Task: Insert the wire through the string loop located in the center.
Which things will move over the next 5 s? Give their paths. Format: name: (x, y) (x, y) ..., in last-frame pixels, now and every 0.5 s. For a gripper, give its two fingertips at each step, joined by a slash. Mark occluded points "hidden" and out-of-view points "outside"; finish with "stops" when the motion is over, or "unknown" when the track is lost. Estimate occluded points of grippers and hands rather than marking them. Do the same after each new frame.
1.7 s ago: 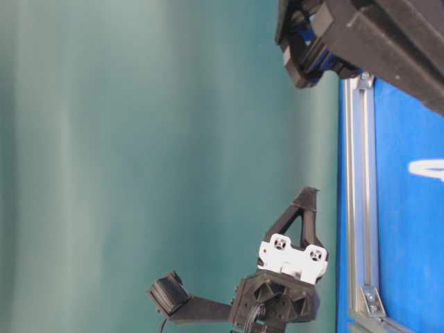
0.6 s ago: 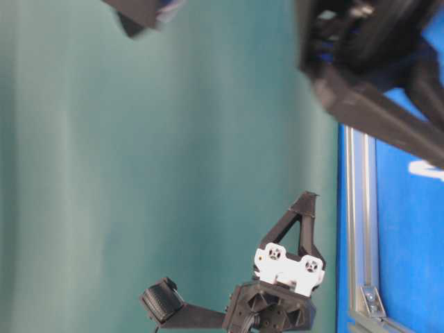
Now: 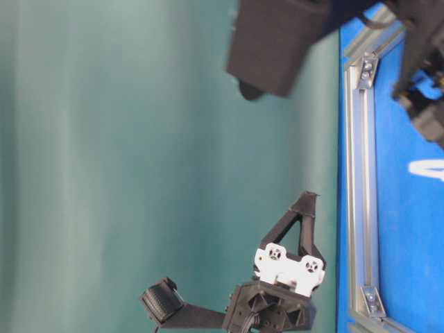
robot's right gripper: outside outside outside outside outside outside outside outside outside (421, 12)/(419, 13) (390, 47)/(389, 48)

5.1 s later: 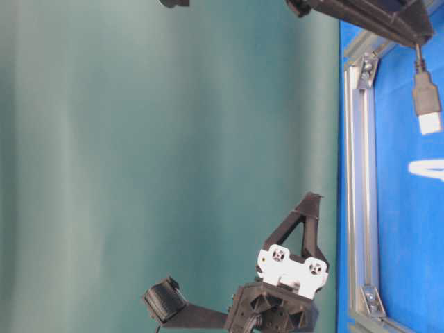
black USB cable: (425, 96) (429, 101) (429, 102) (429, 102) (429, 103) (433, 133) (438, 166) (441, 198) stops
robot's left gripper: (316, 210)/(317, 208) (316, 210)/(316, 208) (316, 210)/(316, 208) (316, 210)/(317, 209) (316, 210)/(317, 209) (316, 210)/(317, 209) (316, 210)/(317, 209) (316, 210)/(317, 209) (333, 219)/(334, 218) (358, 225)/(360, 226) (388, 235)/(390, 236)
robot's right gripper: (393, 51)/(392, 52) (397, 56)/(396, 57) (395, 57)/(394, 58) (396, 57)/(395, 57) (395, 57)/(394, 58) (393, 75)/(392, 76) (404, 135)/(403, 135) (412, 172)/(410, 172) stops

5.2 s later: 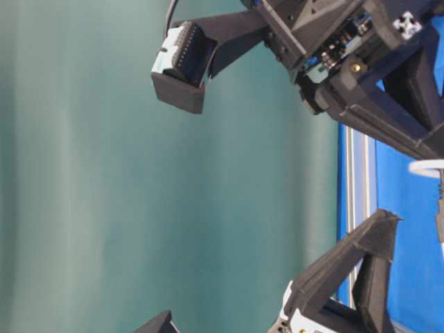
robot's left gripper: (384, 233)/(387, 234) (391, 236)/(400, 240) (381, 233)/(421, 247) (393, 238)/(437, 255) (397, 239)/(443, 257) (395, 234)/(440, 252) (433, 224)/outside outside stops
robot's right gripper: (413, 172)/(412, 172) (413, 172)/(411, 172) (412, 172)/(411, 172) (413, 172)/(412, 172) (413, 172)/(412, 172) (412, 172)/(411, 172) (413, 172)/(412, 172) (412, 172)/(411, 172) (413, 172)/(412, 172) (428, 170)/(399, 174) (440, 167)/(394, 174)

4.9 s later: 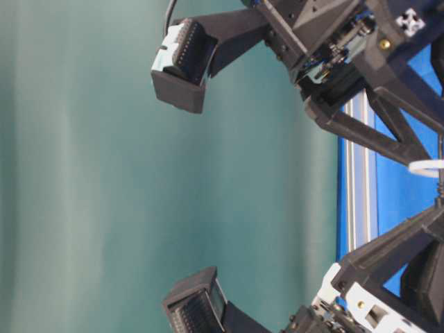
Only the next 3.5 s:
black USB cable: (441, 187) (440, 235) (438, 282) (440, 312) (443, 322) hidden hidden hidden
robot's right gripper: (441, 167)/(395, 174) (443, 164)/(396, 172) outside/(400, 167) outside/(402, 166) outside/(402, 166) outside/(401, 167) (428, 152)/(383, 165) (359, 135)/(329, 153)

